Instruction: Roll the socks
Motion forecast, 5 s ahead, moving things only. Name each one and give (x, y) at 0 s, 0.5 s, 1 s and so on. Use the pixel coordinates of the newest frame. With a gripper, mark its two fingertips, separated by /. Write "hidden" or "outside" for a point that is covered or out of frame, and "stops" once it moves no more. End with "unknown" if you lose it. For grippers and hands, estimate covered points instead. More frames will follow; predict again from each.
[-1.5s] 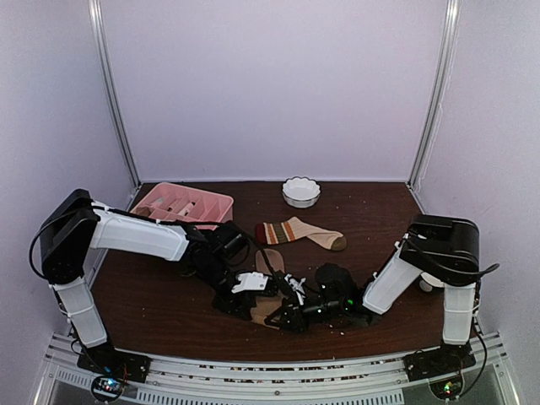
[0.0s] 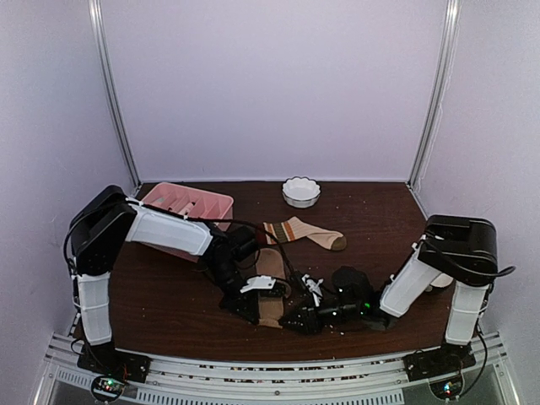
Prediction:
left gripper: (255, 324)/(259, 321) (254, 321)/(258, 319) (253, 318)/(257, 316) (251, 315)/(257, 313) (252, 316)/(257, 313) (246, 307)/(251, 303) (239, 322)/(249, 310) (248, 321)/(257, 309) (252, 317)/(259, 308) (256, 312)/(261, 310) (257, 314)/(262, 312)
right gripper: (278, 321)/(282, 326) (276, 322)/(280, 328) (273, 324)/(277, 331) (270, 326)/(275, 333) (270, 321)/(275, 329) (265, 314)/(269, 319) (264, 314)/(267, 318) (265, 313)/(268, 317) (265, 312)/(268, 316) (271, 311)/(274, 316) (291, 311)/(297, 317)

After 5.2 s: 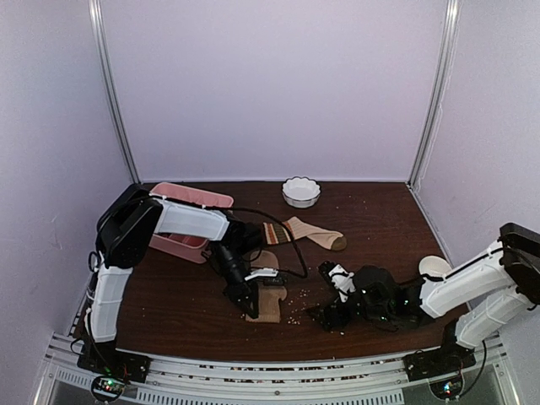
left gripper: (253, 318)/(258, 316) (251, 321)/(256, 320) (250, 321)/(255, 319) (250, 318)/(255, 316) (247, 308)/(252, 302) (250, 312)/(257, 301) (254, 316)/(262, 303) (256, 316)/(263, 305) (258, 315)/(263, 309) (257, 313)/(261, 310) (254, 310)/(258, 308)
right gripper: (305, 310)/(313, 319) (302, 320)/(315, 329) (275, 325)/(282, 333) (270, 321)/(275, 327) (270, 317)/(274, 321) (270, 313)/(273, 318) (270, 312)/(273, 316) (270, 311)/(273, 316) (270, 310)/(273, 315) (282, 307)/(288, 315) (305, 303)/(315, 315)

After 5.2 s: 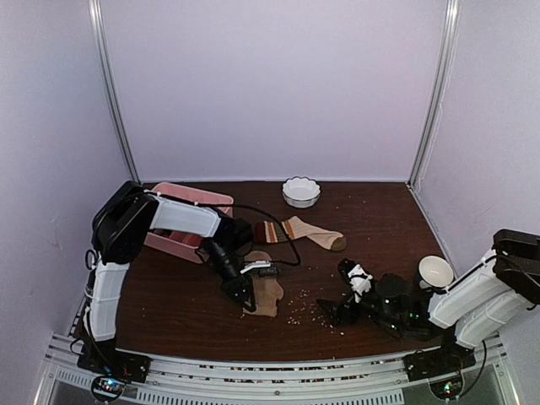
left gripper: (251, 311)/(256, 310) (250, 311)/(255, 309) (249, 311)/(254, 309) (240, 307)/(251, 308) (239, 300)/(246, 296) (245, 317)/(252, 302) (246, 309)/(252, 300) (249, 306)/(254, 303) stops
right gripper: (316, 300)/(326, 315) (298, 304)/(307, 316) (281, 308)/(289, 318) (264, 309)/(270, 315) (259, 309)/(263, 313) (254, 305)/(257, 310) (254, 304)/(257, 309) (260, 306)/(264, 311) (275, 314)/(281, 320) (283, 327)/(294, 331) (269, 317)/(278, 323)

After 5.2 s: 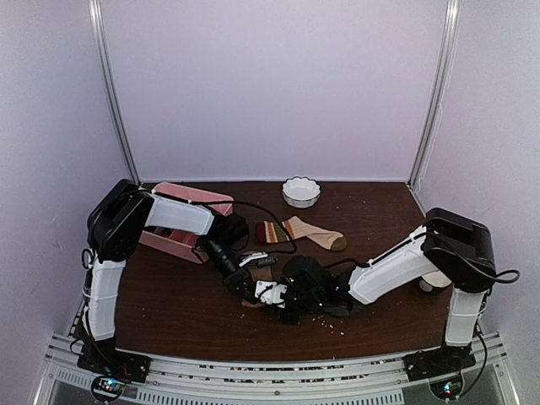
plain brown sock: (259, 283) (256, 283) (255, 283) (254, 285) (255, 285) (255, 285) (256, 285) (262, 285) (266, 289) (264, 295) (263, 295)
left gripper: (252, 304)/(257, 301) (244, 302)/(249, 299) (239, 304)/(244, 298) (239, 315)/(247, 303) (241, 315)/(249, 302) (243, 310)/(250, 300) (245, 309)/(251, 303) (253, 308)/(258, 304) (256, 309)/(261, 306) (252, 316)/(257, 313) (251, 315)/(256, 312)
right gripper: (264, 309)/(271, 316) (258, 305)/(262, 311) (254, 304)/(257, 309) (254, 305)/(257, 310) (254, 304)/(257, 309) (254, 304)/(257, 309) (254, 304)/(257, 309) (260, 303)/(264, 308) (283, 299)/(289, 308) (314, 294)/(324, 309) (299, 327)/(311, 338)

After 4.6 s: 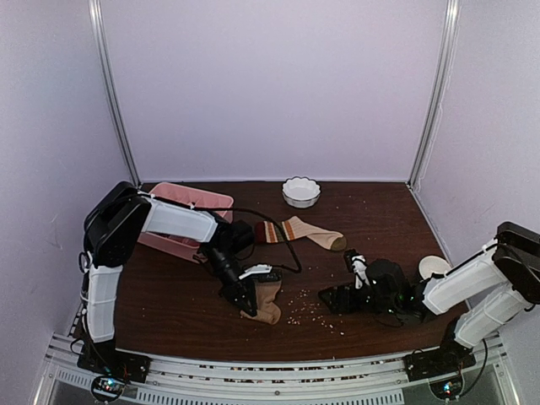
left gripper: (251, 316)/(256, 314) (251, 315)/(256, 312) (251, 314)/(256, 312) (244, 310)/(249, 306) (244, 293)/(250, 288) (250, 274)/(256, 270) (248, 266)/(254, 262) (246, 257)/(252, 254) (241, 282)/(247, 278) (243, 313)/(250, 305) (246, 320)/(253, 308)
right gripper: (318, 293)/(329, 309) (296, 332)/(308, 342) (280, 328)/(289, 337) (267, 319)/(273, 325) (262, 313)/(266, 317) stops

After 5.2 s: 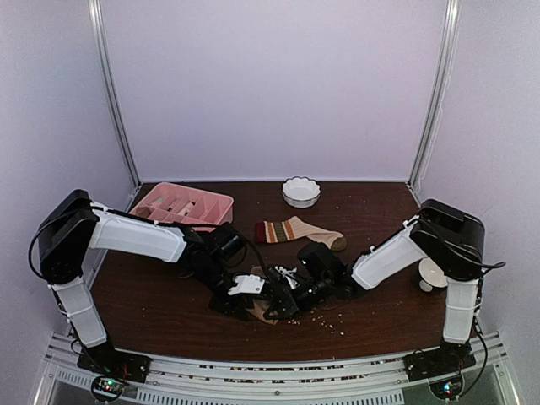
left gripper: (246, 321)/(254, 308) (226, 279)/(239, 273) (215, 268)/(232, 257) (241, 310)/(250, 295) (251, 315)/(257, 307) (256, 312)/(261, 309) (252, 310)/(257, 307) (246, 310)/(251, 306) (243, 311)/(249, 307) (239, 299)/(245, 292) (244, 290)/(250, 283)
right gripper: (263, 315)/(267, 320) (264, 315)/(267, 320) (265, 315)/(268, 320) (266, 315)/(269, 319) (266, 314)/(269, 319) (272, 309)/(277, 315) (275, 312)/(280, 319) (270, 318)/(276, 324) stops

